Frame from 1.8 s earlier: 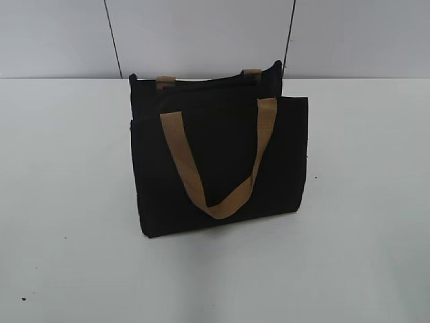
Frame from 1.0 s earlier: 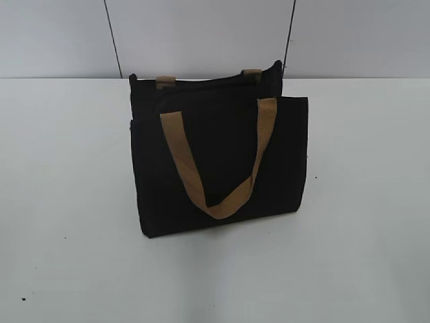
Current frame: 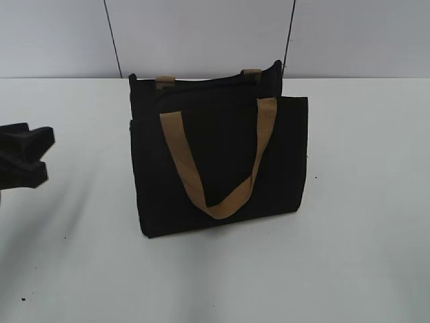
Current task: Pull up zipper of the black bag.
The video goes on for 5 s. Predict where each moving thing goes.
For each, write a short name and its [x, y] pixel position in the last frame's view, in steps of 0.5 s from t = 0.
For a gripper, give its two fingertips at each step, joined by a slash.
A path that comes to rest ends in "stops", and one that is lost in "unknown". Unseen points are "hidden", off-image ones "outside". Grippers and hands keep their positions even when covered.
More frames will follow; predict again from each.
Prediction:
robot's left gripper: [25, 130]/[47, 133] [110, 166]/[127, 175] [141, 160]/[155, 170] [149, 164]/[158, 170] [127, 148]/[128, 149] [77, 82]/[79, 82] [86, 64]/[88, 64] [91, 67]/[92, 68] stops
robot's right gripper: outside outside outside outside outside outside outside outside [352, 134]/[380, 114] [203, 114]/[231, 93] [153, 141]/[178, 112]

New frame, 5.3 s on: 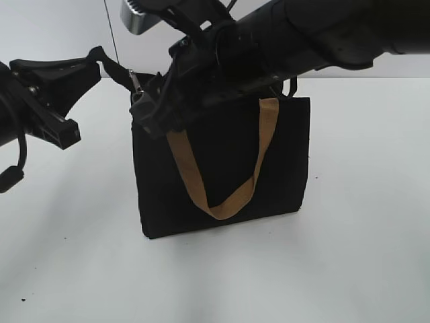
metal zipper pull with ring: [139, 90] [139, 88] [140, 87] [139, 85] [181, 94] [234, 80] [266, 77] [263, 89] stops
robot's left gripper: [92, 69]/[94, 70] [92, 70]/[94, 71] [92, 77]/[94, 78] [88, 113]/[90, 114] [82, 131]/[84, 132] [65, 134]/[67, 135] [63, 134]/[64, 135] [36, 139]/[69, 143] outside/[18, 155] outside outside
robot's right gripper: [139, 114]/[158, 94] [145, 111]/[154, 101] [150, 104]/[150, 104] [156, 97]/[156, 97] [197, 89]/[197, 89] [251, 80]/[251, 80] [281, 81]/[281, 81] [269, 79]/[297, 75] [297, 108]/[327, 102] [367, 175]/[400, 158] outside/[417, 183]

